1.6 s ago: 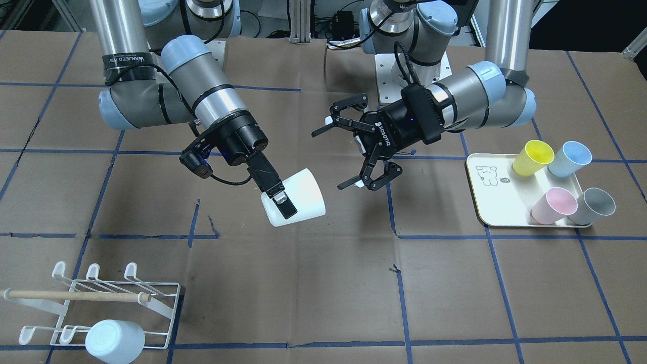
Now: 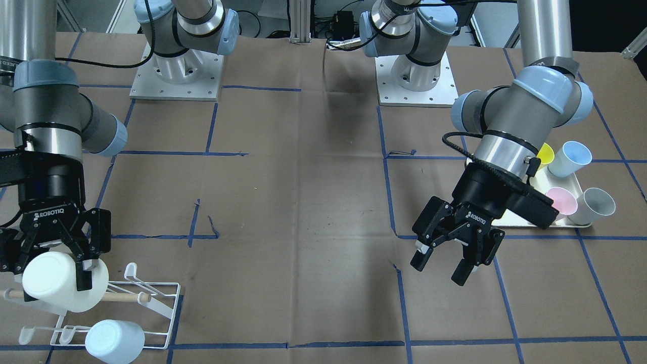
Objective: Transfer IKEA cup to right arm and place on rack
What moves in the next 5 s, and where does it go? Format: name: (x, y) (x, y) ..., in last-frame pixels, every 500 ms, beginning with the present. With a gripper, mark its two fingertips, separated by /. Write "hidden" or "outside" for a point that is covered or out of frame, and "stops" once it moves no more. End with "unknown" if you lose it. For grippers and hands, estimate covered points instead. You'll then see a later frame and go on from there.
white cup: (65, 281) (27, 316) (2, 340) (8, 339) (14, 339) (29, 340) (45, 340) stops
robot's left gripper: (455, 282)/(417, 269) (448, 263)/(408, 268) (466, 208)/(420, 212) (475, 179)/(426, 179) (469, 159)/(421, 158) (464, 147)/(418, 146) stops
robot's right gripper: (81, 290)/(36, 300) (8, 338)/outside outside outside (15, 358)/outside (21, 353)/outside (29, 348)/outside (10, 339)/outside (5, 313)/outside (31, 259)/outside (76, 196)/(29, 196)

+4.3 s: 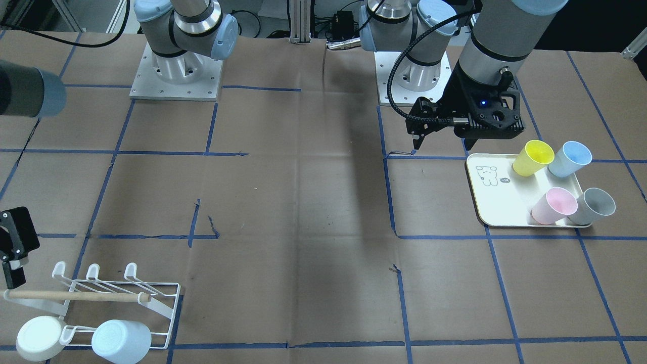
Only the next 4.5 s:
robot's right gripper: (15, 288)/outside (50, 229)/outside (125, 162)/(80, 164) (168, 133)/(118, 136) (172, 122)/(120, 123) (184, 124)/(133, 122) (189, 126)/(138, 125) stops

